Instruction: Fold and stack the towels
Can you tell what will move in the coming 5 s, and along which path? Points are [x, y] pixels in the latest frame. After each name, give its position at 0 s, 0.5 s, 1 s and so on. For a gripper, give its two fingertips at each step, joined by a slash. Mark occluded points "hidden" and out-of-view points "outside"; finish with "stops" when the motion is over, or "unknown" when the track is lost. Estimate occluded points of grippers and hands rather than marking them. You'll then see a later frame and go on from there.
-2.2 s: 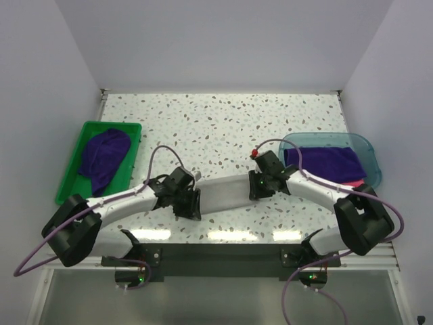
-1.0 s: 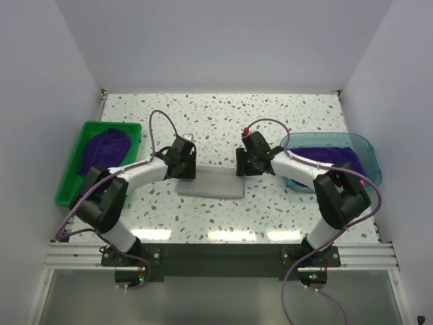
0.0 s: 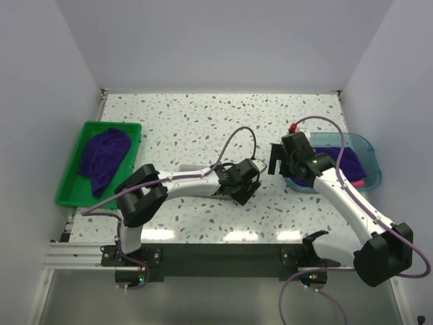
grey towel: [211, 182] [212, 183] [206, 182] [204, 182] [204, 182] [204, 182] [206, 182] [217, 177] [255, 166] [293, 160] [306, 160]
robot's left gripper: [234, 189]/[246, 199] [239, 194]/[241, 195] [229, 191]/[229, 191] [226, 188]/[226, 188] [228, 188]/[228, 188] [230, 188]/[230, 188] [225, 185]/[236, 190] [202, 159]/[224, 164] [156, 152]/[181, 154] [145, 163]/[170, 163] [143, 162]/[168, 162]
robot's right gripper: [272, 169]/[296, 172] [274, 171]/[299, 174] [260, 165]/[283, 170] [241, 155]/[258, 167] [230, 169]/[244, 182] [224, 175]/[235, 184] [231, 180]/[231, 180] [240, 166]/[240, 166] [292, 148]/[292, 148] [327, 148]/[327, 148] [341, 143]/[341, 143]

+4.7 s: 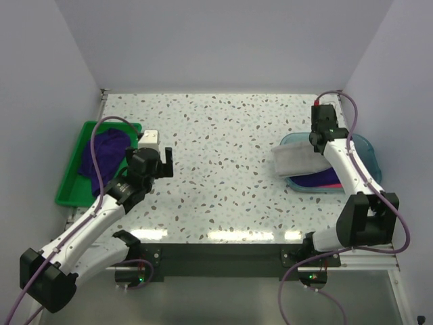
grey towel: [300, 159] [310, 160] [320, 161] [327, 162] stops
purple towel: [104, 156] [104, 156] [104, 156] [104, 156] [104, 156] [105, 155] [123, 131] [169, 134] [205, 175] [205, 177] [204, 172]
robot's left gripper: [143, 162]/[168, 162] [143, 162]/[168, 162] [143, 162]/[168, 163] [150, 153]/[175, 153] [104, 154]/[124, 142] [97, 169]/[111, 157] [108, 152]/[109, 151] [166, 102]/[168, 101] [177, 162]/[196, 157] [183, 170]/[197, 170] [189, 174]/[195, 175]
robot's right gripper: [334, 147]/[335, 147] [346, 147]/[346, 147] [344, 154]/[356, 152] [336, 126]/[362, 134] [281, 144]/[305, 146] [269, 150]/[292, 148] [269, 151]/[292, 148] [267, 147]/[289, 143] [250, 158]/[269, 152] [228, 170]/[240, 167] [222, 180]/[233, 177]

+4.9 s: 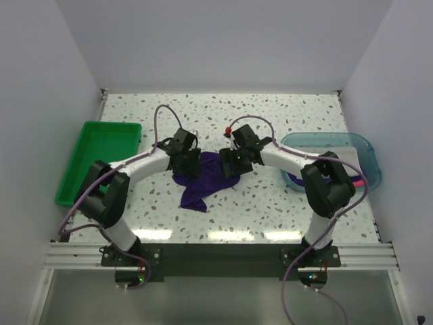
purple towel: [205, 177] [200, 160] [196, 144] [208, 167] [220, 173] [229, 156] [229, 160] [229, 160] [228, 161] [228, 162] [225, 161]
robot's left gripper: [186, 173]/[198, 174] [186, 161]/[186, 161] [178, 128]/[178, 128] [168, 135]/[170, 135] [193, 130]/[194, 131] [184, 102]/[206, 106] [184, 132]/[199, 133] [199, 139]/[208, 140] [200, 134]/[206, 134] [193, 128]/[205, 129] [182, 140]/[199, 141]
robot's right gripper: [222, 177]/[235, 174] [232, 173]/[232, 173] [231, 158]/[231, 158] [254, 181]/[254, 181] [259, 189]/[259, 189] [253, 170]/[269, 167] [226, 186]/[236, 179] [214, 197]/[221, 189] [226, 200]/[226, 200] [234, 220]/[241, 212] [245, 189]/[253, 186]

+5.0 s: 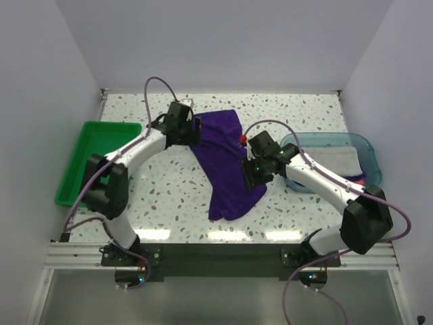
purple towel: [225, 161] [223, 161] [222, 165] [221, 171] [223, 179] [224, 188] [225, 196] [227, 206] stops
robot's left gripper: [182, 141]/[199, 142] [204, 186]/[215, 189] [216, 202]/[221, 204] [184, 220]/[188, 221] [185, 181]/[201, 181] [197, 168]/[208, 169] [193, 193]/[204, 195] [188, 177]/[204, 179] [180, 144]/[198, 150] [181, 135]/[199, 143] [184, 136]/[200, 144]
robot's right gripper: [245, 188]/[254, 185] [245, 188]/[252, 186] [245, 188]/[249, 187] [254, 202]/[259, 202] [244, 173]/[251, 172] [237, 169]/[244, 167] [242, 207]/[250, 204] [242, 177]/[257, 171] [253, 144]/[263, 139] [250, 148]/[258, 143] [253, 147]/[260, 143]

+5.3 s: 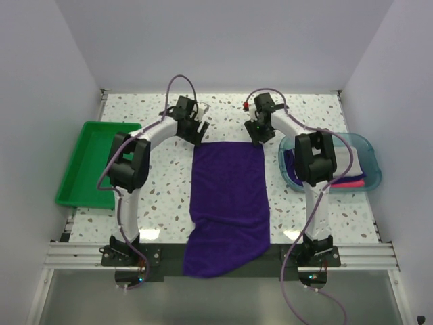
purple towel: [227, 209] [227, 209] [227, 209] [227, 209] [227, 209] [227, 179] [227, 135] [229, 128] [231, 142] [224, 151] [222, 155]
robot's left gripper: [185, 136]/[200, 143] [190, 139]/[201, 144] [196, 139]/[203, 142] [195, 143]/[203, 148] [201, 148]/[204, 150] [193, 132]/[193, 132] [179, 64]/[179, 64] [168, 78]/[168, 78] [171, 65]/[171, 65] [183, 95]/[183, 95] [185, 93]/[185, 93]
robot's right gripper: [254, 146]/[263, 142] [256, 146]/[258, 146] [256, 146]/[257, 146] [256, 146]/[257, 146] [256, 147]/[258, 147] [255, 134]/[255, 134] [266, 63]/[266, 63] [290, 85]/[290, 85] [287, 75]/[287, 75] [252, 94]/[252, 94] [251, 91]/[251, 91]

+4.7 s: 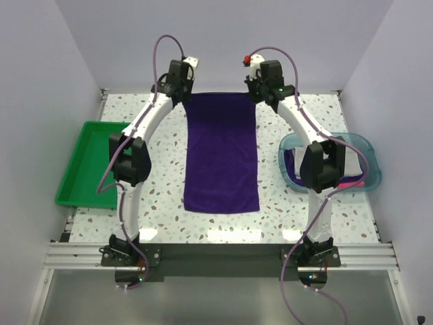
purple towel: [222, 154] [222, 156] [221, 169] [221, 174] [221, 177] [221, 178] [221, 178] [221, 179] [222, 180] stops
robot's left gripper: [184, 96]/[184, 96] [184, 102]/[184, 102] [182, 131]/[182, 131] [183, 157]/[183, 157] [182, 159]/[182, 159] [183, 185]/[183, 185] [183, 182]/[183, 182] [182, 176]/[182, 176] [185, 193]/[185, 193] [179, 197]/[185, 197] [174, 209]/[189, 209]
robot's right gripper: [251, 95]/[251, 95] [252, 100]/[252, 100] [256, 127]/[256, 127] [257, 158]/[257, 158] [257, 160]/[257, 160] [255, 184]/[255, 184] [254, 183]/[254, 183] [256, 178]/[256, 178] [256, 194]/[256, 194] [258, 198]/[261, 198] [257, 221]/[264, 220]

